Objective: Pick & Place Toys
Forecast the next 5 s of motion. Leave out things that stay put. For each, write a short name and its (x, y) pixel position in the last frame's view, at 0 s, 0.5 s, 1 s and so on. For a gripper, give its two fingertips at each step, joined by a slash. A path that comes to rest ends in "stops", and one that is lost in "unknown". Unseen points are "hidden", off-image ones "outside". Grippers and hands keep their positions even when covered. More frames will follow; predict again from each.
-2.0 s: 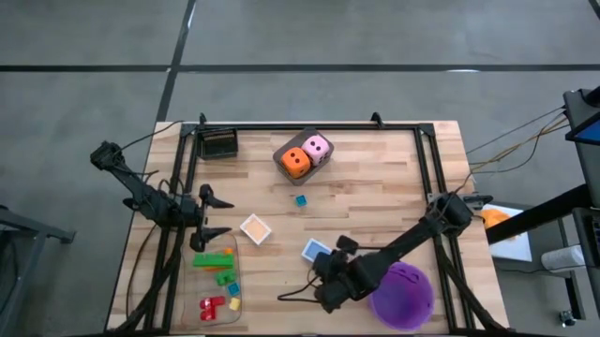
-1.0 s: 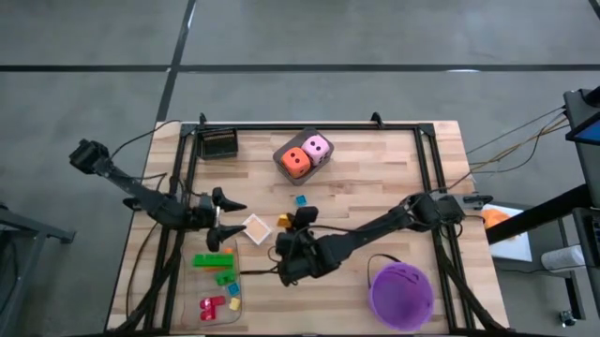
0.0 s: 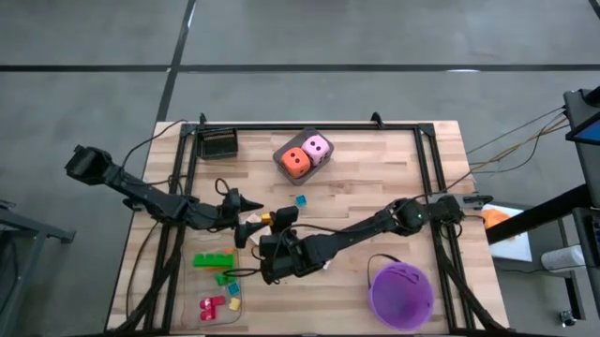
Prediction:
yellow toy brick: (267, 219) (267, 217) (266, 216) (263, 217) (259, 220) (246, 230) (233, 240) (216, 268) (208, 285) stops
robot's left gripper: (264, 206)/(268, 224) (265, 213)/(266, 218) (265, 214)/(266, 217) (264, 217)/(265, 219) (254, 218)/(254, 220) (241, 226)/(241, 229) (230, 235)/(230, 238) (214, 267)/(212, 270) (212, 269)/(206, 279) (221, 241)/(215, 263) (255, 213)/(252, 234)
robot's right gripper: (271, 219)/(272, 213) (270, 218)/(271, 212) (270, 218)/(271, 212) (272, 224)/(277, 206) (275, 245)/(277, 223) (245, 311)/(238, 283) (255, 303)/(249, 273) (291, 273)/(289, 242) (292, 270)/(291, 240) (289, 250)/(294, 222) (293, 210)/(305, 191)

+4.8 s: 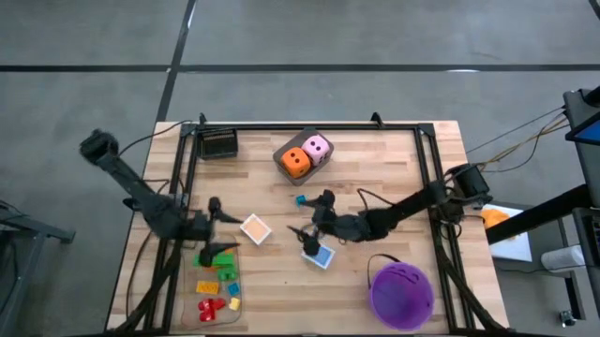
blue toy brick: (300, 200) (300, 200) (300, 200) hidden hidden (295, 223) (284, 223) stops
robot's left gripper: (242, 224)/(240, 245) (259, 205)/(257, 226) (256, 205)/(254, 225) (256, 206)/(254, 226) (256, 207)/(255, 227) (256, 210)/(254, 229) (261, 215)/(260, 232) (269, 214)/(270, 231) (280, 215)/(282, 232) (281, 219)/(282, 224) (279, 222)/(280, 227)
robot's right gripper: (288, 225)/(297, 203) (298, 204)/(311, 188) (294, 206)/(307, 190) (291, 204)/(302, 190) (297, 205)/(301, 199) (290, 221)/(292, 214) (276, 220)/(278, 213) (274, 221)/(276, 215) (273, 224)/(275, 217) (273, 223)/(275, 217) (272, 229)/(275, 216)

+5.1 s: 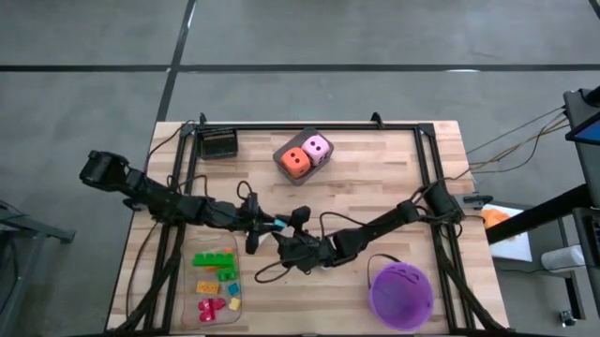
blue toy brick: (279, 223) (257, 242) (234, 261) (211, 281) (217, 289) (221, 299) stops
blue card deck: (318, 254) (318, 254) (318, 254) (318, 254) (318, 254) (318, 254) (318, 254) (317, 254) (311, 255) (308, 245) (307, 243)
robot's left gripper: (279, 222)/(279, 227) (269, 219)/(269, 224) (239, 253)/(235, 258) (216, 279)/(211, 284) (226, 266)/(210, 286) (236, 231)/(230, 256) (240, 226)/(236, 250) stops
robot's right gripper: (273, 231)/(276, 215) (270, 267)/(269, 247) (286, 271)/(284, 246) (300, 262)/(298, 239) (299, 260)/(298, 237) (297, 250)/(301, 229) (313, 263)/(318, 244) (318, 265)/(323, 248) (312, 264)/(317, 249) (310, 247)/(310, 246) (312, 260)/(313, 256)

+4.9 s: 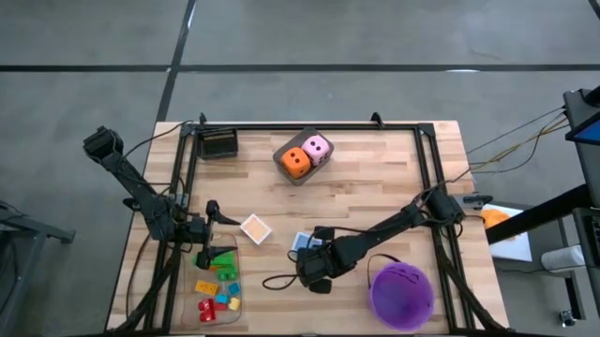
blue card deck: (307, 244) (306, 237) (306, 236) hidden (304, 235) (298, 228) (292, 221) (288, 216) (288, 214) (288, 212) (282, 208)
robot's left gripper: (240, 225)/(237, 248) (240, 225)/(237, 248) (240, 225)/(238, 248) (241, 225)/(238, 248) (241, 225)/(238, 249) (241, 225)/(238, 248) (246, 210)/(247, 229) (257, 195)/(258, 208) (279, 204)/(283, 220) (281, 209)/(284, 218) (281, 211)/(281, 215)
robot's right gripper: (312, 258)/(312, 257) (310, 268)/(314, 245) (311, 259)/(315, 236) (311, 247)/(314, 225) (312, 251)/(312, 233) (303, 245)/(303, 228) (295, 231)/(298, 216) (289, 221)/(293, 206) stops

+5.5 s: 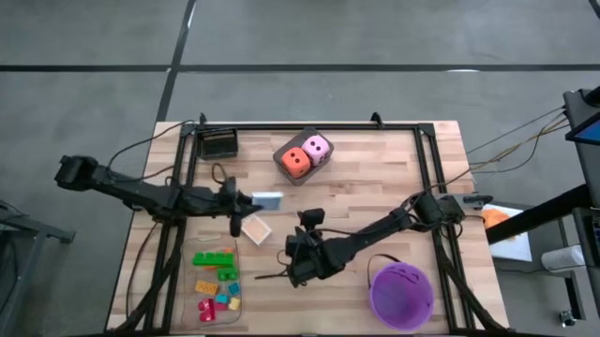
blue card deck: (266, 200) (252, 197) (246, 185) (226, 154) (218, 143) (220, 140) (222, 140) stops
robot's left gripper: (262, 203)/(263, 206) (249, 199)/(249, 202) (245, 186)/(246, 189) (226, 158)/(229, 159) (215, 147)/(218, 148) (214, 147)/(225, 149) (212, 137)/(229, 140) (232, 138)/(245, 148) (244, 189)/(243, 211) (238, 199)/(238, 222) (238, 199)/(238, 222)
robot's right gripper: (296, 223)/(299, 210) (269, 279)/(265, 262) (313, 250)/(310, 232) (327, 244)/(325, 227) (327, 245)/(325, 227) (327, 246)/(325, 228) (327, 246)/(325, 229) (327, 247)/(325, 229) (301, 257)/(300, 237) (260, 250)/(263, 228) (263, 240)/(268, 219)

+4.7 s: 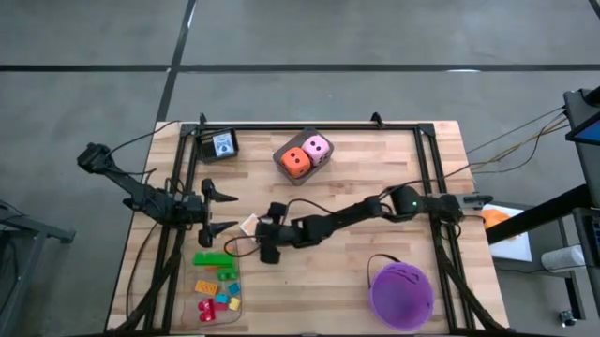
orange card deck: (255, 229) (273, 237) (288, 244) (292, 247) (292, 244) hidden hidden (292, 241) stops
robot's right gripper: (256, 240)/(260, 218) (276, 243)/(280, 222) (293, 259)/(294, 236) (294, 266)/(297, 243) (302, 251)/(307, 230) (297, 258)/(298, 235) (294, 257)/(295, 236) (294, 255)/(295, 240) (294, 248)/(295, 248) (294, 248)/(294, 248) (293, 252)/(293, 240)

